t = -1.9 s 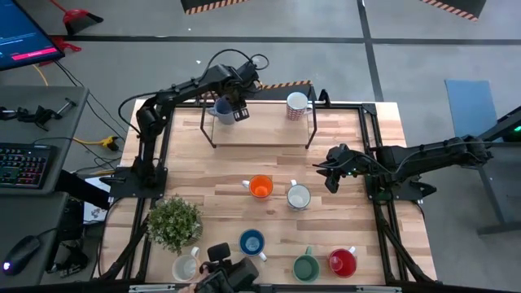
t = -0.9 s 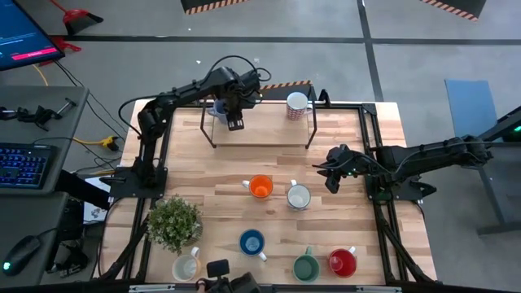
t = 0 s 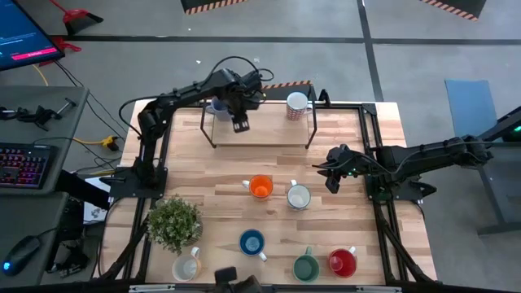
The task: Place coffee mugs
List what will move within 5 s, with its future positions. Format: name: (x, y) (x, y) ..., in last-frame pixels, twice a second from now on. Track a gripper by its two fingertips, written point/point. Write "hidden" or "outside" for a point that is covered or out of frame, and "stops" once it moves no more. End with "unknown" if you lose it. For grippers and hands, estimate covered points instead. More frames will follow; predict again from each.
blue and white patterned mug: (299, 196) (299, 196) (299, 196) (299, 196) (299, 196) (299, 196) (299, 196) (299, 196) (297, 178) (275, 130) (271, 118)
robot's left gripper: (241, 119)/(242, 123) (251, 178)/(250, 182) (232, 191)/(231, 197) (218, 177)/(219, 182) (213, 174)/(214, 180) (211, 174)/(211, 179) (207, 170)/(208, 175) stops
robot's right gripper: (317, 172)/(320, 167) (317, 175)/(319, 170) (310, 174)/(311, 168) (309, 174)/(310, 168) (303, 185)/(304, 180) (301, 189)/(302, 183) (299, 191)/(300, 185) (298, 189)/(298, 188) (300, 166)/(300, 165) (280, 117)/(280, 117) (261, 104)/(261, 104)

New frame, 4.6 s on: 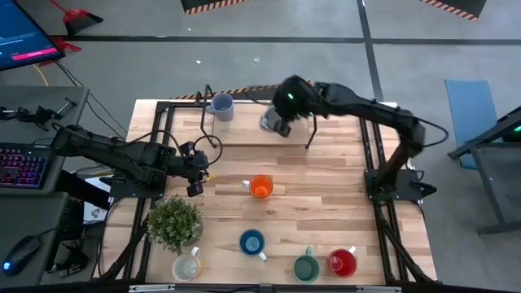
blue and white patterned mug: (271, 120) (270, 117) (270, 114) (269, 113) (269, 113) (269, 113) (269, 113) (269, 112) (269, 112) (269, 112) (262, 111)
robot's right gripper: (275, 111)/(275, 111) (260, 103)/(260, 103) (267, 106)/(267, 106) (272, 106)/(272, 106) (270, 105)/(272, 103) (271, 102)/(273, 99) (278, 101)/(279, 98) (282, 107)/(282, 107) (281, 111)/(281, 111) (282, 109)/(282, 109) (274, 111)/(274, 111)

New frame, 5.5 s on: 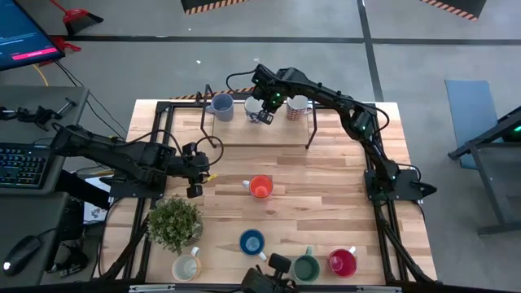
robot's left gripper: (208, 170)/(209, 175) (208, 170)/(209, 175) (208, 170)/(209, 175) (208, 170)/(209, 175) (208, 170)/(209, 175) (208, 170)/(209, 175) (214, 169)/(215, 174) (255, 156)/(256, 161) (262, 168)/(262, 173) stops
robot's right gripper: (266, 110)/(266, 109) (265, 113)/(265, 113) (261, 108)/(261, 108) (258, 107)/(258, 107) (264, 120)/(264, 120) (275, 136)/(275, 136) (303, 154)/(303, 154) (306, 169)/(306, 169) (310, 171)/(310, 171) stops

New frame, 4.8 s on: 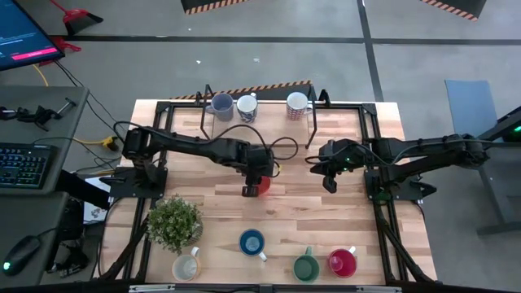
orange mug: (258, 184) (258, 184) (258, 184) (258, 184) (258, 184) (258, 184) (257, 173) (255, 136) (243, 133) (232, 134) (228, 130)
yellow broom: hidden hidden hidden hidden hidden hidden hidden (73, 77) (71, 91) (75, 101) (159, 61)
black dustpan: hidden hidden hidden hidden hidden hidden hidden hidden hidden (120, 51) (155, 39)
robot's left gripper: (262, 174)/(262, 179) (264, 166)/(263, 172) (262, 162)/(261, 172) (261, 168)/(260, 178) (263, 172)/(262, 182) (263, 174)/(262, 181) (262, 166)/(262, 166) (255, 121)/(255, 121) (237, 123)/(237, 124) (229, 124)/(229, 125) (226, 119)/(226, 119)

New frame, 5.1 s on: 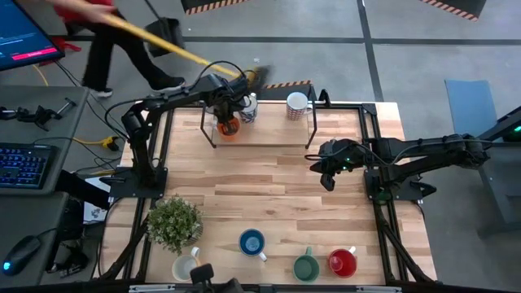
yellow broom: (179, 51) (232, 59) (254, 31) (224, 31) (262, 49) (246, 42) (232, 56) (240, 56) (284, 52) (305, 61) (343, 70)
black dustpan: (163, 36) (210, 37) (220, 44) (217, 45) (230, 35) (256, 51) (264, 50) (286, 52) (312, 40) (330, 52) (331, 63)
robot's left gripper: (225, 119)/(225, 119) (220, 119)/(221, 121) (221, 116)/(222, 118) (222, 112)/(223, 114) (237, 160)/(237, 162) (249, 201)/(249, 204) (246, 202)/(245, 205) (241, 211)/(241, 214) stops
robot's right gripper: (310, 169)/(310, 169) (310, 169)/(310, 169) (310, 169)/(310, 169) (310, 170)/(310, 169) (309, 183)/(309, 183) (311, 196)/(311, 196) (326, 218)/(326, 218) (343, 245)/(344, 245) (341, 252)/(345, 243) stops

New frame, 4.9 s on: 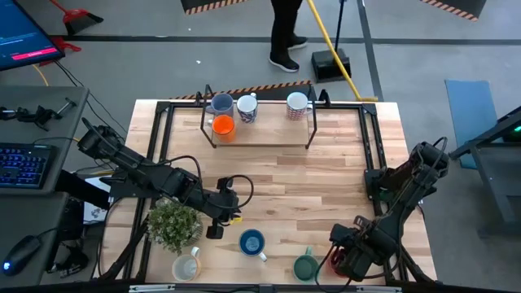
red mug: (342, 262) (342, 262) (338, 253) (334, 243) (320, 206) (301, 162) (290, 132) (284, 118) (288, 125) (291, 132) (295, 130)
yellow broom: (345, 72) (334, 65) (360, 74) (385, 82) (418, 64) (440, 42) hidden hidden hidden hidden hidden
black dustpan: (331, 63) (331, 63) (350, 44) (369, 25) hidden hidden hidden hidden hidden hidden hidden
robot's left gripper: (240, 214)/(240, 216) (240, 214)/(240, 216) (240, 214)/(240, 216) (240, 213)/(240, 216) (237, 212)/(237, 215) (232, 184)/(232, 187) (225, 163)/(225, 166) (217, 162)/(217, 165) (221, 161)/(221, 164) stops
robot's right gripper: (344, 253)/(348, 245) (343, 255)/(346, 247) (341, 256)/(344, 249) (338, 245)/(338, 245) (326, 197)/(326, 197) (304, 145)/(304, 145) (291, 114)/(291, 114) (286, 107)/(286, 107) (288, 118)/(288, 118) (293, 126)/(293, 126) (297, 124)/(297, 124)

